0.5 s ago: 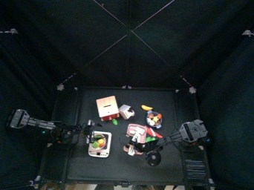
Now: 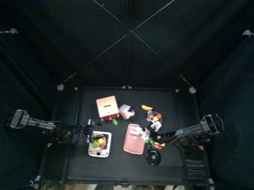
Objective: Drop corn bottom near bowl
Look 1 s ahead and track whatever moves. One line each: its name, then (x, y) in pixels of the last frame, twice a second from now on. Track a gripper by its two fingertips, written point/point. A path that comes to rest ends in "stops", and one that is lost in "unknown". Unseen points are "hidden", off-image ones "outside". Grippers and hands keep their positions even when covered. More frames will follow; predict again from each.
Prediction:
right gripper: (143, 137)/(158, 126) (159, 129)/(177, 125) (159, 136)/(175, 129)

